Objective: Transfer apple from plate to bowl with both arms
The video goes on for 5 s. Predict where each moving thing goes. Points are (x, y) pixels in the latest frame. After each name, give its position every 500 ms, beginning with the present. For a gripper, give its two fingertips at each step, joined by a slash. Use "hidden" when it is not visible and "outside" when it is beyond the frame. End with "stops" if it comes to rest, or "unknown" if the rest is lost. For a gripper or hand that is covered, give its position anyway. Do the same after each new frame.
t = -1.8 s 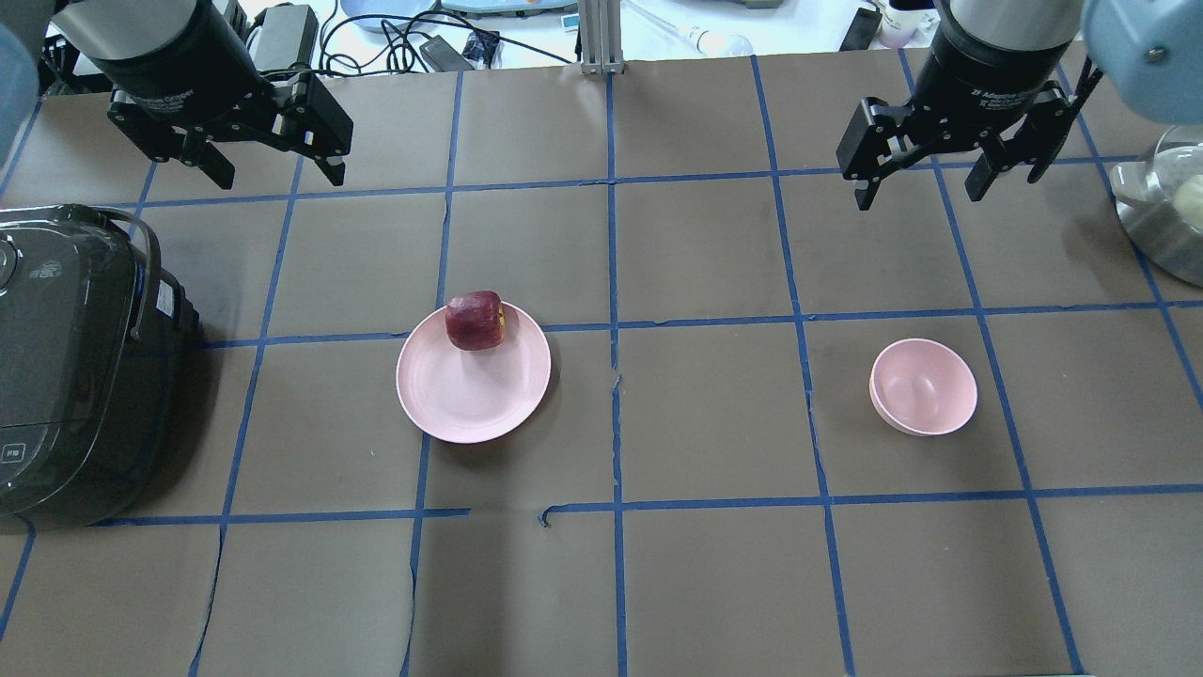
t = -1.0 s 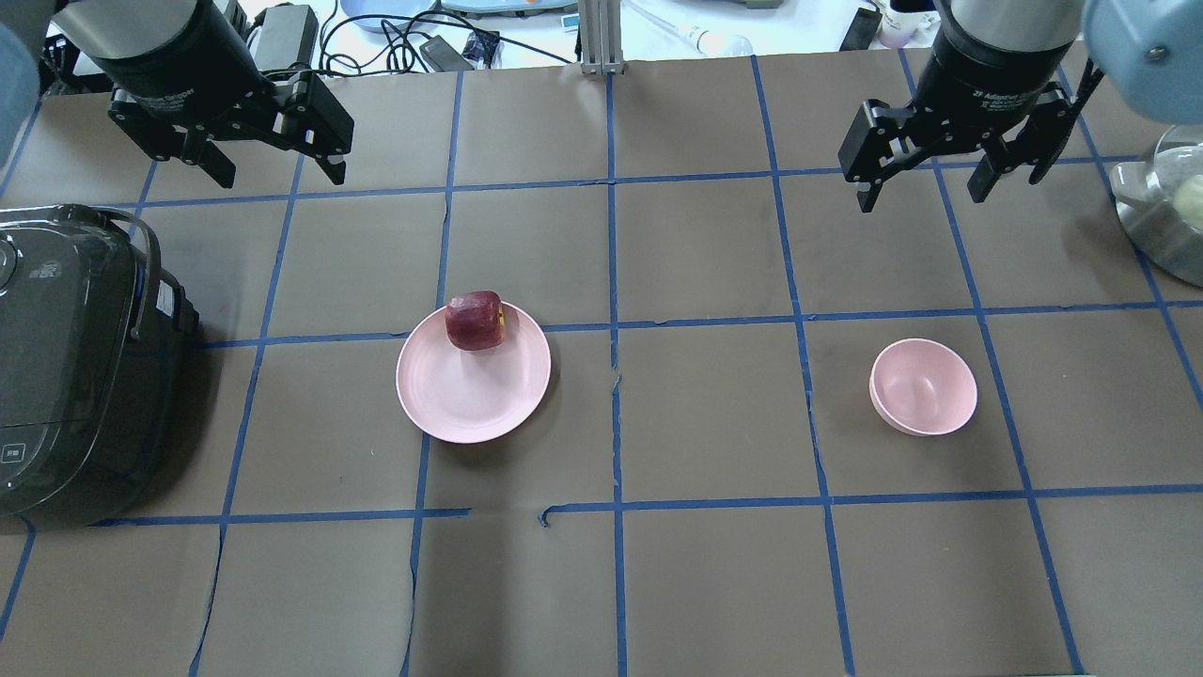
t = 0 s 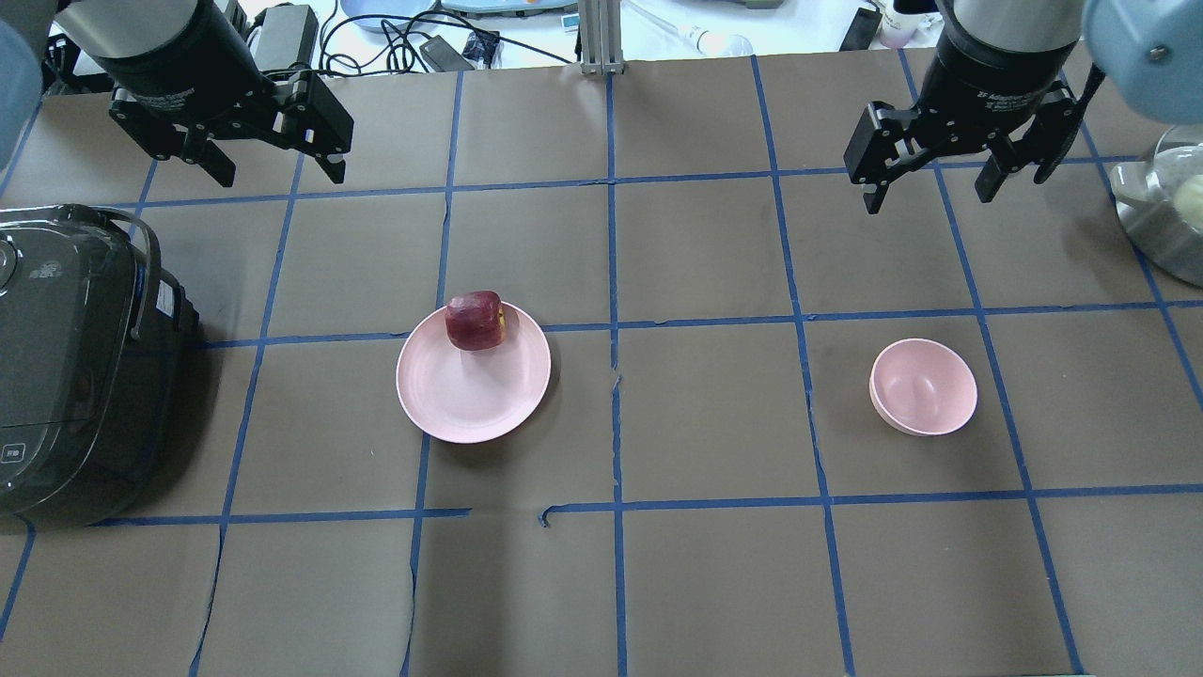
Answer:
small pink bowl: (923, 387) (923, 387) (923, 387) (923, 387) (923, 387) (923, 387) (923, 387) (923, 387) (920, 387) (912, 384) (844, 363)
robot's right gripper: (874, 204)/(978, 195) (877, 202)/(980, 192) (877, 201)/(979, 191) (876, 202)/(979, 191) (894, 202)/(993, 191) (956, 243)/(1035, 231) (953, 326)/(1020, 318) (932, 369)/(995, 363) (931, 385)/(982, 380) (953, 381)/(957, 381) (928, 353)/(931, 352)

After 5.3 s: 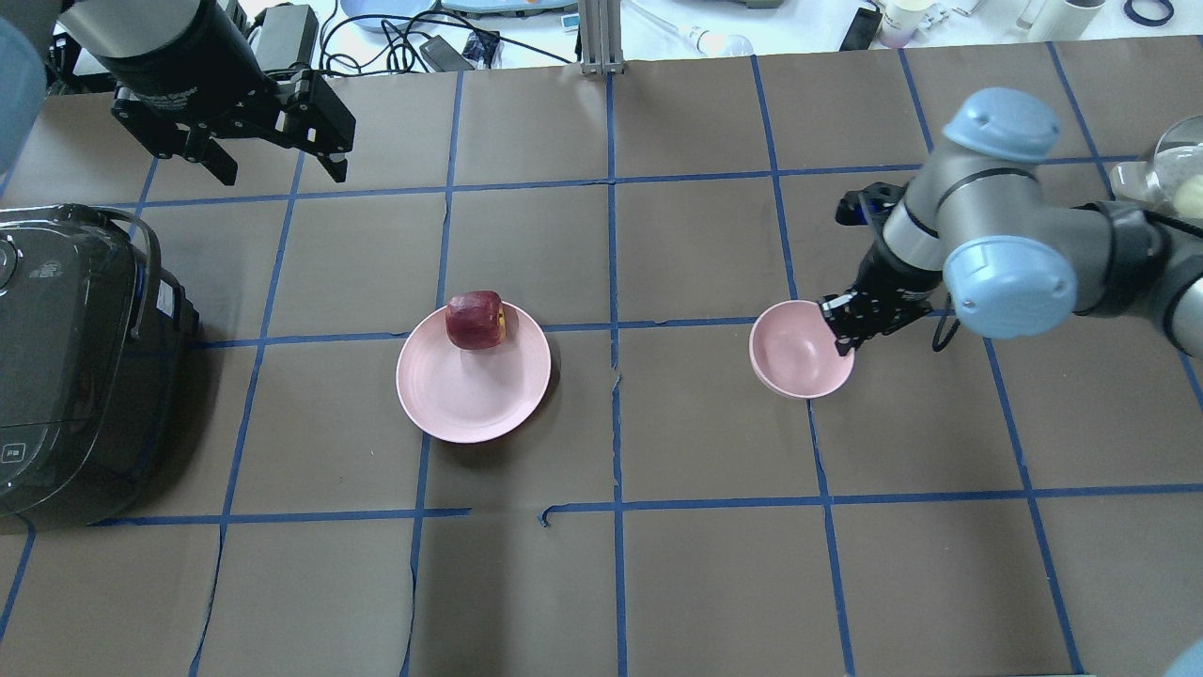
red apple: (476, 320) (476, 320) (476, 320) (476, 320) (476, 320) (476, 320) (476, 320) (475, 319) (473, 317) (467, 306) (503, 285)
small pink bowl: (801, 350) (726, 365) (722, 374) stops
robot's left gripper: (238, 177)/(339, 173) (237, 177)/(338, 173) (237, 178)/(338, 174) (242, 174)/(342, 167) (329, 224)/(415, 218) (399, 291)/(471, 288) (434, 308)/(500, 308) (443, 308)/(507, 309) (447, 305)/(506, 307) (440, 289)/(491, 292) (465, 262)/(519, 262)
robot's right gripper: (848, 347)/(851, 347) (770, 362)/(773, 362) (760, 368)/(774, 367) (747, 313)/(818, 308) (816, 215)/(901, 210) (897, 180)/(995, 180) (886, 196)/(985, 194) (869, 206)/(970, 201) stops

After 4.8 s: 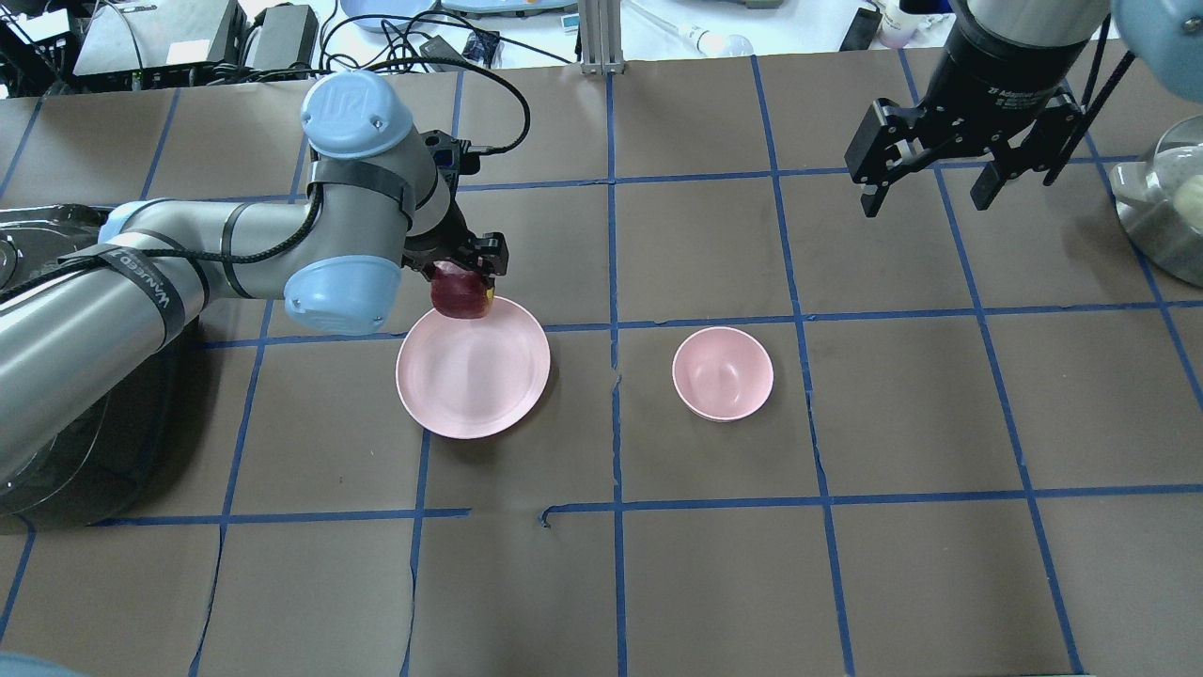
red apple: (461, 292) (548, 278) (644, 310) (704, 338) (719, 351) (720, 354) (720, 356) (727, 369) (728, 386) stops
robot's left gripper: (438, 274)/(491, 277) (518, 258)/(574, 257) (622, 301)/(681, 294) (683, 328)/(743, 318) (689, 338)/(747, 328) (689, 340)/(746, 331) (688, 344)/(745, 335) (686, 343)/(748, 332) (682, 336)/(756, 323) (626, 289)/(702, 275) (433, 220)/(517, 210)

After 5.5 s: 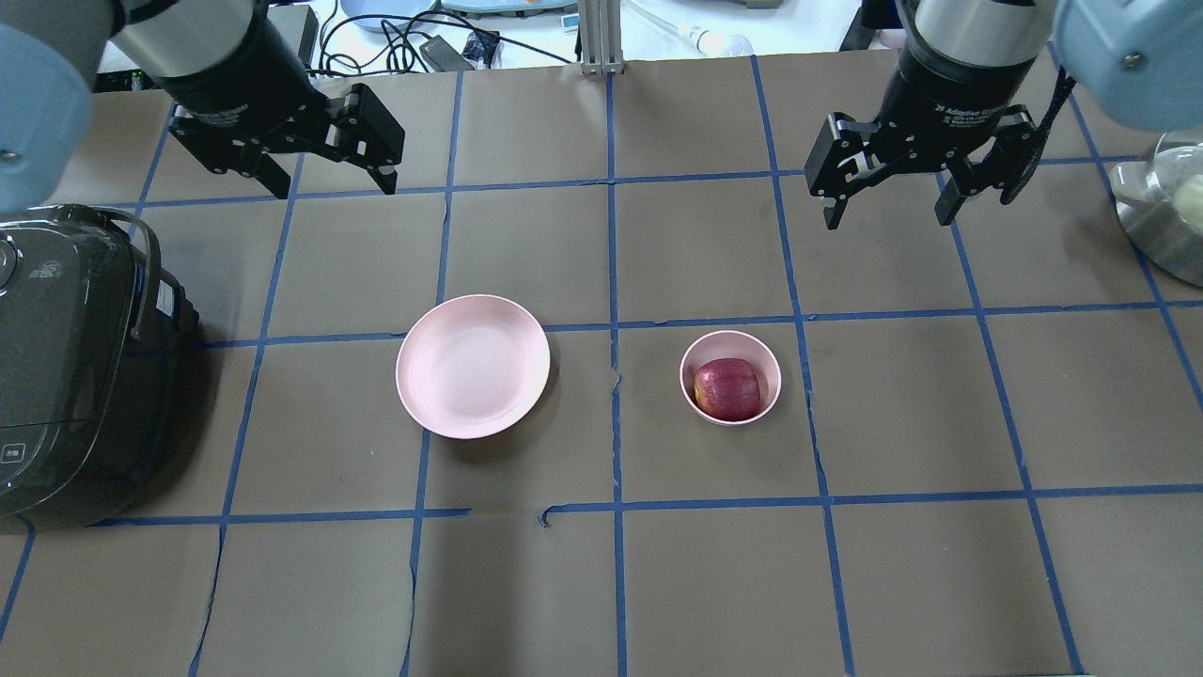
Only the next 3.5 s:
robot's left gripper: (294, 193)/(391, 187) (242, 199)/(344, 203) (217, 203)/(319, 203) stops

